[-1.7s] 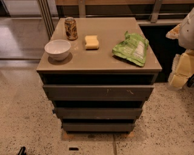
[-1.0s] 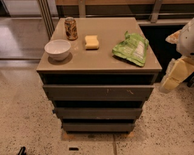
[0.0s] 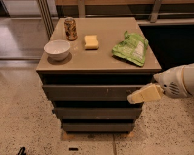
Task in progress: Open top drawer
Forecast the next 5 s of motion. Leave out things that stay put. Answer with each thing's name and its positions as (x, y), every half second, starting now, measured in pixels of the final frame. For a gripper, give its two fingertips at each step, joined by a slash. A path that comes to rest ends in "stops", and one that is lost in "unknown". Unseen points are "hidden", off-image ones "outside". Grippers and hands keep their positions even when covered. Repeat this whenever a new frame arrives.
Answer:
robot gripper with yellow fingers: (154, 76)/(129, 99) (144, 82)/(136, 91) (138, 90)/(136, 93) (134, 98)/(132, 101) (133, 97)/(131, 99) (131, 97)/(130, 99) (131, 94)/(129, 95) (132, 89)/(130, 91) (133, 86)/(131, 87) (133, 83)/(131, 84) (133, 81)/(131, 83)

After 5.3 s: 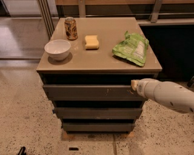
gray cabinet drawer: (98, 91) (98, 91) (98, 91) (98, 92) (98, 93) (98, 94) (98, 94) (98, 94) (98, 94) (98, 95) (98, 97)
robot gripper with yellow fingers: (133, 80)/(131, 81) (133, 80)/(131, 82) (133, 81)/(131, 82) (133, 81)/(132, 82) (135, 83)/(133, 85) (137, 84)/(135, 86) (139, 80)/(138, 81) (136, 82)/(134, 83) (132, 84)/(130, 86) (132, 86)/(130, 87) (132, 89)/(131, 91)

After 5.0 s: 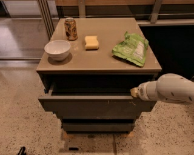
gray cabinet drawer: (98, 97) (98, 100) (98, 102) (98, 103) (98, 103) (98, 103) (98, 103) (98, 104) (98, 105) (98, 106) (98, 107)
robot gripper with yellow fingers: (132, 89)/(131, 91) (135, 93)/(133, 95) (137, 97)/(135, 99) (138, 97)/(136, 99) (136, 91)/(134, 92) (134, 88)/(133, 90) (132, 92)/(130, 94) (133, 100)/(132, 102) (134, 102)/(132, 105) (137, 96)/(135, 98) (140, 90)/(138, 92)

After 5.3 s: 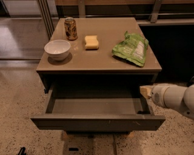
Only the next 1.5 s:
robot gripper with yellow fingers: (142, 86)/(140, 88) (145, 86)/(137, 88) (147, 86)/(134, 89) (149, 85)/(132, 89)

